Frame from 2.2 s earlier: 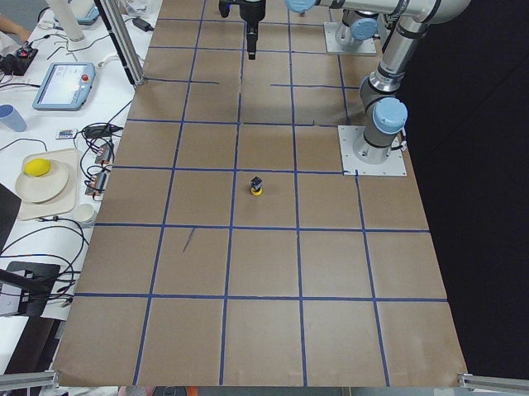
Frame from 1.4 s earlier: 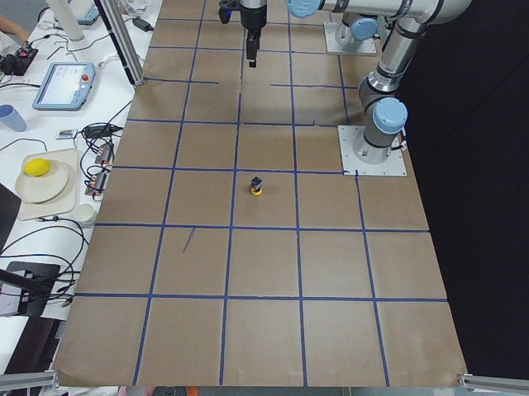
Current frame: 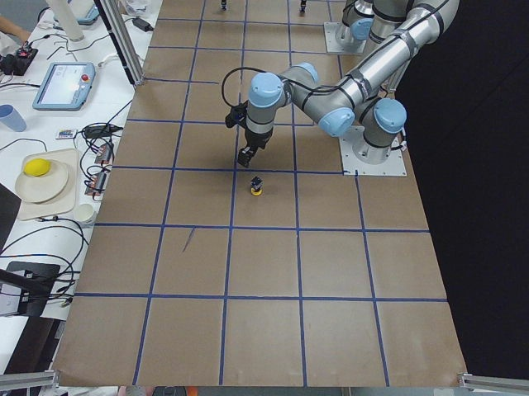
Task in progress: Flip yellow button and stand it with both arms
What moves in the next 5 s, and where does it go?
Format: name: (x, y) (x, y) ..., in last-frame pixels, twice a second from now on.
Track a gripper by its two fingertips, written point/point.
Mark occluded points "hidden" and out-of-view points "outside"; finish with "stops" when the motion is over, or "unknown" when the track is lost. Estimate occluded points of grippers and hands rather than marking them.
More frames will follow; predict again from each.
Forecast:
yellow and black push button: (256, 186) (256, 186) (256, 186) (256, 186) (256, 186) (256, 186) (254, 173) (252, 154) (250, 144) hidden hidden
robot's left gripper: (247, 166)/(262, 149) (250, 179)/(268, 165) (251, 189)/(269, 176) (254, 187)/(270, 174) (251, 189)/(266, 177) (253, 188)/(263, 180) (254, 186)/(262, 180) (254, 167)/(262, 161) (247, 126)/(252, 117) (244, 69)/(247, 59) (252, 18)/(252, 6)

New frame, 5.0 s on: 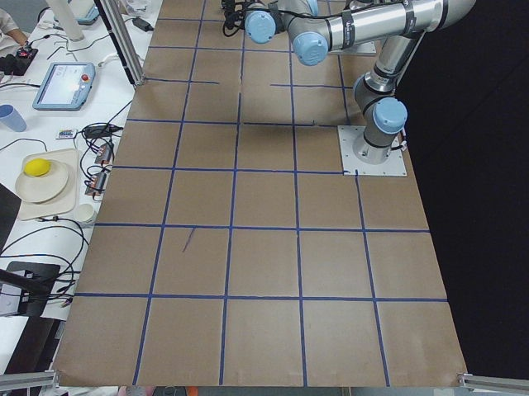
robot's left gripper: (252, 15)/(253, 2) outside outside outside outside (251, 0)/outside (251, 0)/outside outside outside (253, 1)/outside (254, 9)/outside

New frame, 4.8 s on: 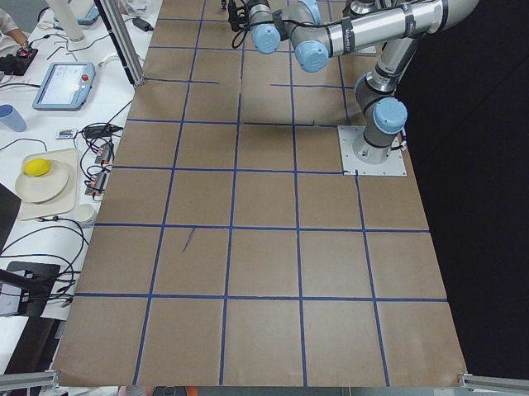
robot's left gripper: (254, 7)/outside (254, 19)/outside (255, 45)/(251, 19) (259, 67)/(258, 46) (256, 70)/(257, 53) (252, 67)/(255, 51) (249, 64)/(251, 47) (248, 61)/(249, 44) stops
robot's right gripper: outside outside (240, 1)/(247, 2) outside outside outside outside outside (257, 1)/outside outside outside

